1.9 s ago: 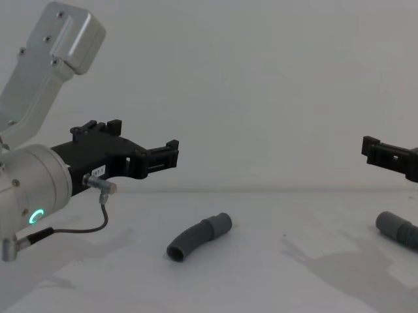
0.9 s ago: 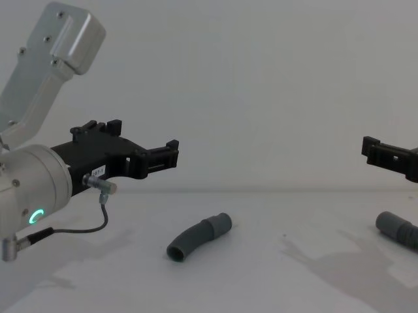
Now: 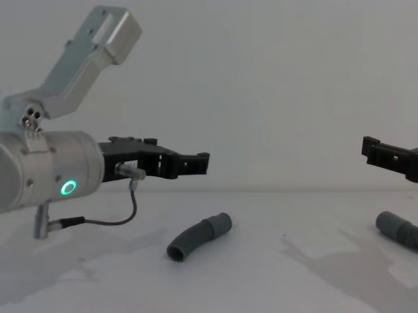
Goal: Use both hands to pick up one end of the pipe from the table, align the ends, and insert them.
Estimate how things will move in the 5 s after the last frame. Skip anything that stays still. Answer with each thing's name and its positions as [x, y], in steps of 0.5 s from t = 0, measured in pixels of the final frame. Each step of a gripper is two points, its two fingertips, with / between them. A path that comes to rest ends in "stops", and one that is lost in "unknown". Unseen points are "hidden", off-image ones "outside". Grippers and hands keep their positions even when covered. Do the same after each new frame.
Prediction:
left gripper: [204, 164]/[152, 147] [224, 182]/[177, 163] [224, 200]/[180, 180] [225, 214]/[182, 195] [226, 223]/[185, 205] [228, 227]/[187, 210] [226, 231]/[187, 214] [225, 235]/[187, 218] [222, 237]/[188, 221] [218, 237]/[192, 223] [215, 236]/[196, 225]
right gripper: [371, 155]/[365, 145] [371, 155]/[365, 145] [371, 155]/[365, 145] [371, 155]/[365, 145] [371, 155]/[365, 145] [371, 155]/[365, 145] [371, 155]/[365, 145] [371, 155]/[365, 145] [374, 158]/[368, 148] [382, 165]/[375, 156] [390, 171]/[381, 163]

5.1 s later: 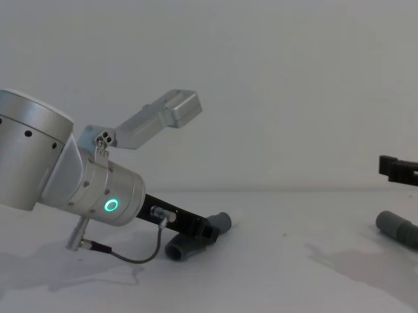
gray hose with wide cuff: [408, 235] [408, 235] [408, 235] [408, 235] [408, 235] [408, 235] [408, 235] [408, 235] [403, 236] [398, 237] [398, 237]
right gripper: [392, 173]/[383, 164] [416, 192]/[408, 187] [412, 204]/[417, 201] [410, 222]/[417, 215] [406, 234]/[417, 222] [402, 246]/[417, 230] [398, 248]/[417, 232] [394, 250]/[417, 233] [399, 246]/[415, 234] [403, 243]/[413, 234] [403, 243]/[413, 234]

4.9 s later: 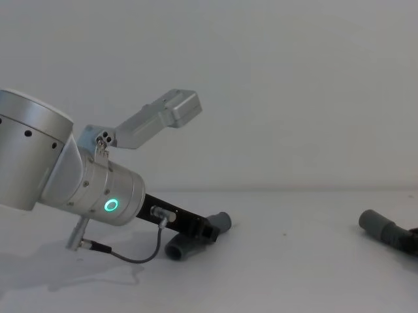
gray hose with white connector: [199, 235] [199, 235] [199, 235] [200, 228] [202, 215] [204, 192] [207, 173] [211, 168] [215, 164] [218, 161] [221, 159]
gray hose with wide cuff: [398, 237] [398, 237] [395, 235] [389, 193] [382, 167] [376, 163] [370, 162] [371, 171] [372, 181] [372, 187] [373, 188]
left gripper: [214, 236]/[197, 226] [214, 236]/[197, 226] [214, 236]/[197, 226] [216, 230]/[201, 220] [217, 218]/[204, 207] [216, 196]/[205, 184] [216, 179]/[207, 165] [217, 175]/[210, 159] [218, 172]/[213, 154] [220, 169]/[215, 150] [221, 168]/[217, 148]
right gripper: [403, 243]/[413, 234] [403, 243]/[413, 234] [400, 241]/[409, 232] [391, 198]/[401, 190] [385, 172]/[395, 163] [385, 168]/[393, 159] [385, 168]/[392, 158] [392, 178]/[395, 166] [398, 189]/[398, 175] [402, 195]/[399, 180] [401, 195]/[399, 181]

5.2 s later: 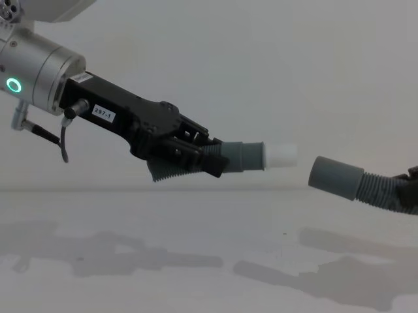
gray hose with white connector: [221, 158] [224, 161] [225, 162] [223, 164] [226, 166] [229, 168] [231, 170] [232, 171] [233, 173] stops
gray hose with wide cuff: [373, 188] [371, 185] [370, 186] [368, 188] [367, 185] [367, 181] stops
left gripper: [222, 167]/[217, 147] [224, 169]/[220, 150] [225, 170]/[221, 151] [223, 172]/[219, 153] [226, 174]/[223, 154] [229, 176]/[226, 156] [231, 178]/[229, 158] [231, 180]/[230, 159] [232, 183]/[231, 161] stops
right gripper: [401, 196]/[398, 181] [399, 192]/[396, 178] [399, 193]/[396, 179] [397, 194]/[394, 180] [398, 191]/[394, 177] [399, 188]/[393, 174] [399, 185]/[393, 171] stops

